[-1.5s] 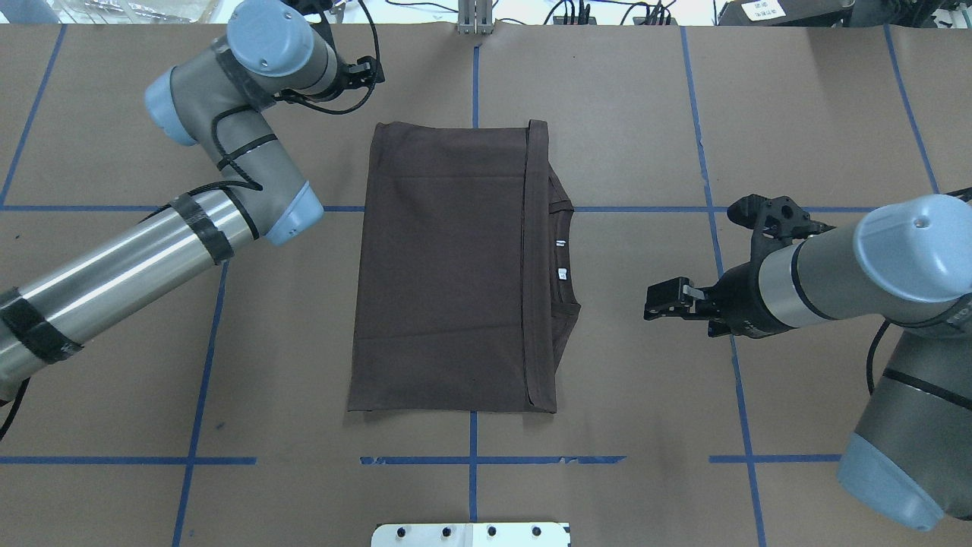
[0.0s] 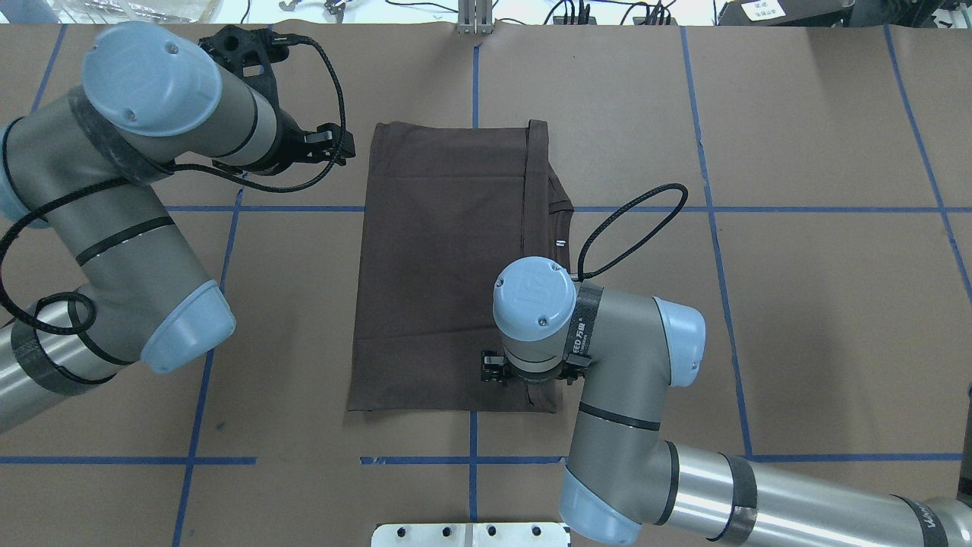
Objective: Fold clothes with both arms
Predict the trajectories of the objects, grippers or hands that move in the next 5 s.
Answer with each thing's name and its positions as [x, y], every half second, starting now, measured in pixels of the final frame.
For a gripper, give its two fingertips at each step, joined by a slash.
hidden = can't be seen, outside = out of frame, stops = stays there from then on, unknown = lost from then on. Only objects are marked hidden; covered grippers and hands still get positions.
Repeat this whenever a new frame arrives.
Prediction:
robot's left gripper: [276, 167]/[340, 158] [277, 167]/[341, 159] [279, 169]/[343, 161] [283, 175]/[347, 166] [285, 177]/[349, 168] [296, 282]/[356, 265] [332, 399]/[386, 377] [339, 410]/[386, 390] [355, 403]/[373, 395] [366, 397]/[368, 397] [368, 396]/[370, 395]
robot's right gripper: [509, 381]/[567, 379] [525, 388]/[583, 385] [541, 382]/[599, 377] [580, 381]/[639, 376] [596, 368]/[657, 363] [564, 334]/[628, 331] [555, 324]/[619, 322] [554, 323]/[619, 322] [554, 321]/[620, 320] [553, 324]/[618, 328] [525, 349]/[584, 376]

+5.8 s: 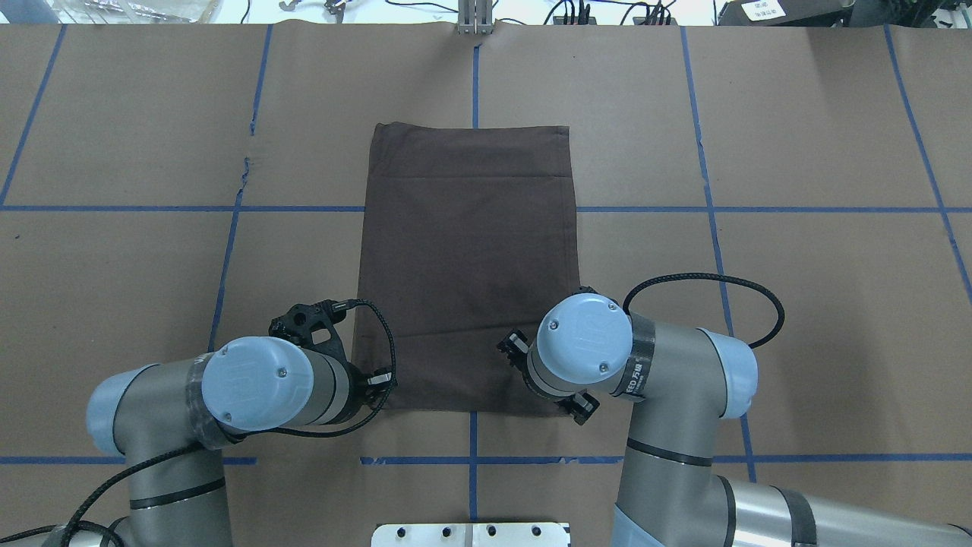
dark brown T-shirt: [469, 269] [469, 269] [470, 270] [471, 272] [472, 273] [472, 273] [473, 274] [475, 277] [467, 301] [460, 326] [454, 337]
robot's left gripper: [368, 395]/[370, 395] [368, 394]/[370, 394] [368, 395]/[370, 394] [367, 393]/[369, 393] [367, 393]/[369, 392] [367, 393]/[369, 392] [366, 393]/[368, 392] [366, 393]/[368, 392] [373, 394]/[375, 394] [373, 440]/[375, 439] [368, 488]/[370, 487]
robot's right gripper: [519, 364]/[563, 405] [519, 373]/[559, 417] [522, 387]/[562, 431] [522, 389]/[561, 432] [522, 392]/[557, 429] [525, 393]/[550, 420] [526, 390]/[546, 413] [533, 394]/[536, 397] [528, 390]/[531, 393] [537, 407]/[540, 410] [528, 424]/[531, 427]

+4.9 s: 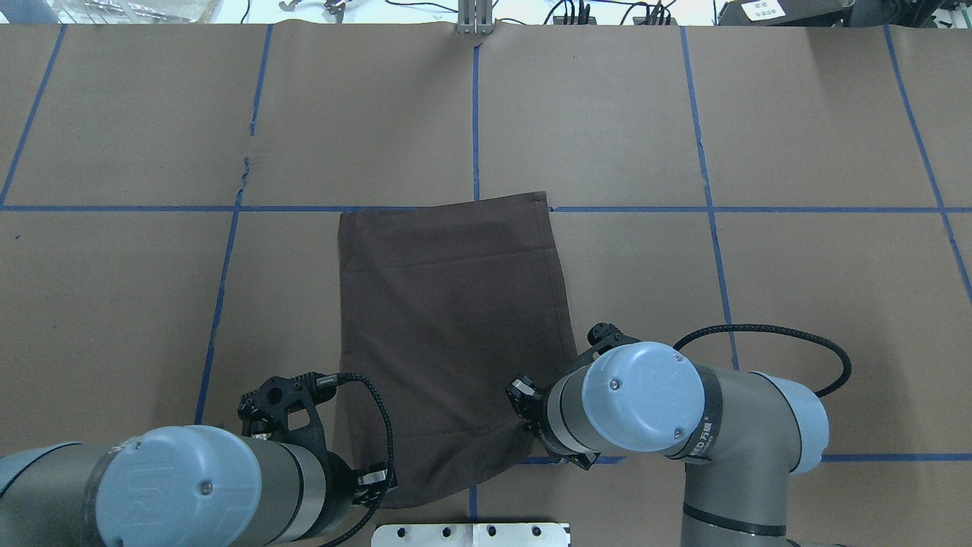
dark brown T-shirt: [454, 343] [453, 318] [454, 287] [451, 281] [451, 278] [452, 272] stops
robot's left gripper: [366, 488]/[369, 487] [356, 398]/[358, 397] [347, 295]/[349, 294] [345, 274]/[347, 273] [339, 240]/[342, 238] [289, 139]/[326, 119] [239, 115]/[292, 96] [59, 79]/[123, 80] outside outside outside
robot's right gripper: [532, 425]/[535, 428] [526, 374]/[529, 377] [518, 281]/[520, 284] [498, 252]/[500, 255] [498, 227]/[500, 230] [496, 127]/[522, 152] [551, 79]/[595, 110] [758, 72]/[814, 88] [970, 153]/outside outside outside

